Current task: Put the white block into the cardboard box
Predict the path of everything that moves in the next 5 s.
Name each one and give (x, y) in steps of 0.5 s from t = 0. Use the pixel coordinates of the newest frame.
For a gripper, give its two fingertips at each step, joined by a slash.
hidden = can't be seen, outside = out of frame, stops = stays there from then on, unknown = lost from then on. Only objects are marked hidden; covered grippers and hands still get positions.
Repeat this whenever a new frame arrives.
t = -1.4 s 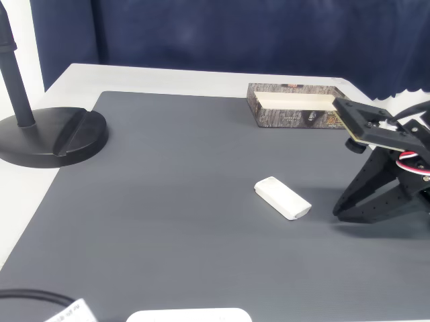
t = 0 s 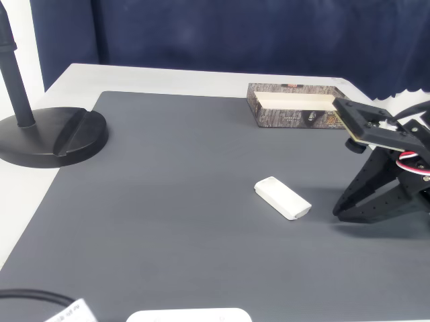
black robot gripper: (339, 219)/(334, 213) (342, 216)/(337, 210) (345, 212)/(340, 207) (344, 208)/(339, 203) (328, 198)/(323, 193) (312, 188)/(307, 183) (302, 182)/(297, 177) (302, 180)/(296, 176) (302, 178)/(296, 176) (295, 185)/(301, 179) (288, 192)/(307, 182)

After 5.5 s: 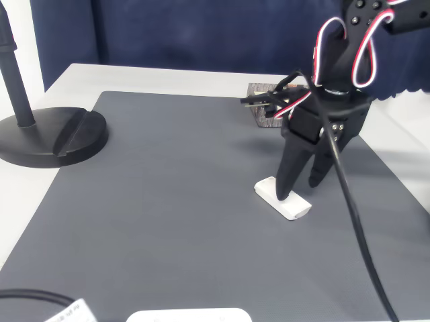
white block: (283, 198) (283, 198) (283, 198) (282, 198) (281, 199) (292, 191) (318, 170) (315, 141) (311, 112) (307, 84) (304, 85)
black robot gripper: (281, 199)/(313, 186) (275, 201)/(307, 187) (268, 203)/(301, 189) (265, 204)/(296, 191) (267, 206)/(292, 192) (278, 198)/(301, 184) (304, 175)/(328, 162) (302, 146)/(324, 135) (300, 116)/(319, 108) (298, 87)/(315, 81) (295, 89)/(311, 81)

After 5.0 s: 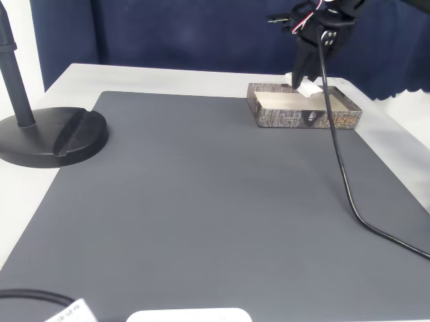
white block: (304, 85) (305, 81) (298, 92) (296, 98) (294, 102) (293, 106) (291, 108) stops
black robot gripper: (295, 89)/(311, 81) (306, 88)/(303, 79) (300, 99)/(296, 89) (298, 105)/(292, 93) (296, 109)/(290, 97) (296, 107)/(289, 93) (296, 94)/(289, 78) (304, 84)/(298, 72) (317, 76)/(314, 72) (339, 140)/(334, 135) (350, 187)/(343, 182)

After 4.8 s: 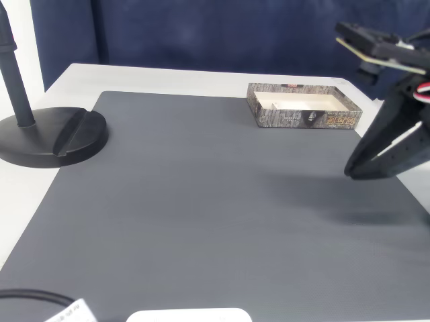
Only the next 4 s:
black robot gripper: (352, 178)/(345, 172) (346, 201)/(339, 196) (342, 222)/(336, 217) (350, 231)/(344, 226) (358, 241)/(352, 235) (357, 239)/(351, 233) (356, 237)/(350, 231) (353, 232)/(348, 227) (352, 229)/(347, 224)

